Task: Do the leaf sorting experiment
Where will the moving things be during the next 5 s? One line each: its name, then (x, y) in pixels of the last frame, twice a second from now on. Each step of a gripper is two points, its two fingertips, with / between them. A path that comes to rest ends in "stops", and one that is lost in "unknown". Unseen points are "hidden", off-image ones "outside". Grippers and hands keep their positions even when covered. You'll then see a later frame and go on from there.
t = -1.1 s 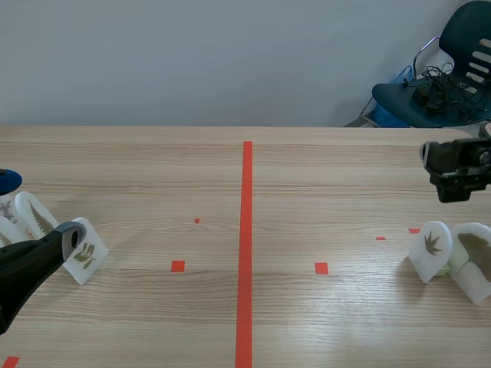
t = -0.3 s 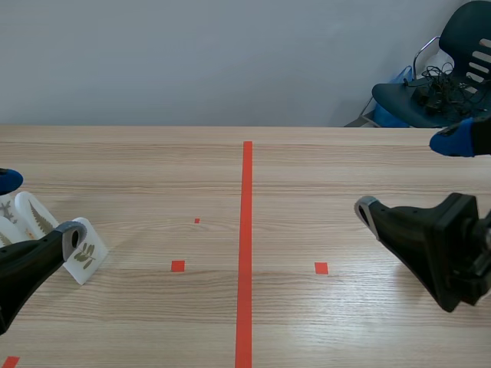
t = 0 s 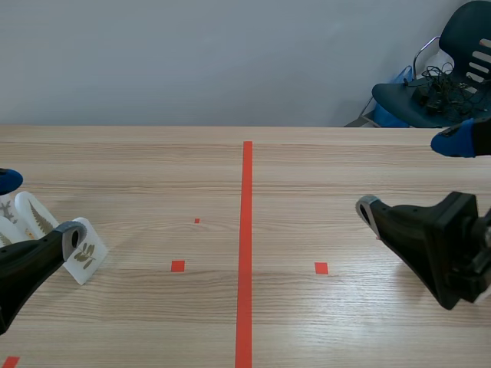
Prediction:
white tile with green oak leaf: hidden (217, 267) (218, 266) (218, 265) (218, 265) (220, 266) (228, 271) (213, 258) (93, 268) hidden hidden
robot's left gripper: (24, 182)/(79, 223) (24, 182)/(79, 223) (24, 182)/(79, 223) (67, 227)/(116, 277) (150, 259)/(193, 295) (206, 248)/(243, 281) (230, 268)/(232, 270) (214, 251)/(215, 252) (95, 258)/(97, 259) outside outside

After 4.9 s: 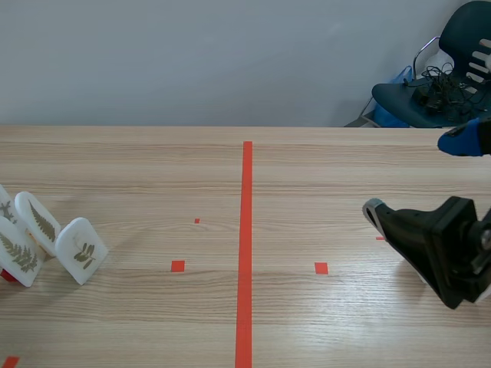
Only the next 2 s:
robot's left gripper: outside outside outside outside outside/(20, 176)

